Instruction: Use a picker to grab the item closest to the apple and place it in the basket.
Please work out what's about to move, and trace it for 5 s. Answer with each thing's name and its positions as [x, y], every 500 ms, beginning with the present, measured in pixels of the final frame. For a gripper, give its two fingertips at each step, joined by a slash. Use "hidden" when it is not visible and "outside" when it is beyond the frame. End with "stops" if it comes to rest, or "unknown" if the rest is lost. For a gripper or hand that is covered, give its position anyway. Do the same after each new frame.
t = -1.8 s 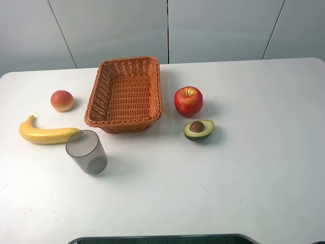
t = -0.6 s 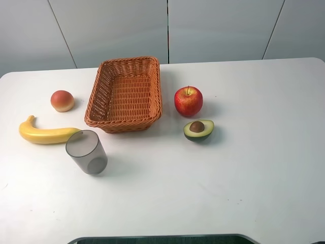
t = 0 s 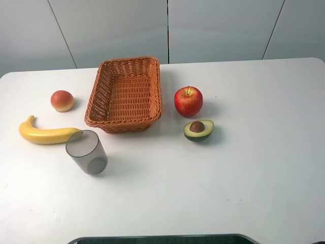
black robot gripper: outside outside outside [198, 115]/[241, 117] [184, 110]/[224, 117] [181, 120]/[221, 128] [180, 126]/[218, 134] [177, 129]/[215, 137] [178, 131]/[212, 139] [181, 133]/[211, 139] [183, 133]/[208, 138]

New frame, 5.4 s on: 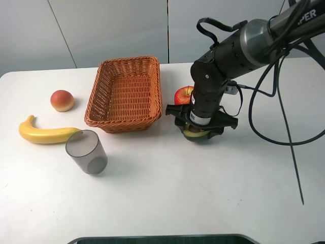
avocado half with pit: [197, 131] [206, 123] [186, 119] [163, 104] [139, 88] [122, 79] [129, 91] [133, 91] [137, 91] [134, 91] [134, 91]
black robot gripper: [183, 133]/[208, 138] [191, 128]/[221, 126] [168, 129]/[202, 118] [147, 111]/[177, 102] [125, 94]/[152, 86] [110, 83]/[133, 76] [116, 97]/[141, 89] [114, 95]/[147, 84] [117, 76]/[153, 68] [163, 74]/[203, 70] [243, 84]/[283, 86]

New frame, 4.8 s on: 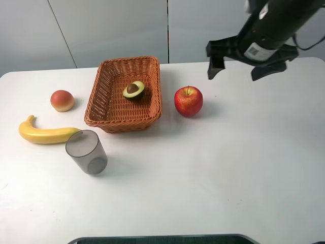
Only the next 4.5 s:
black robot gripper: [210, 79]/[253, 80] [289, 91]/[324, 95] outside outside outside outside outside outside outside outside

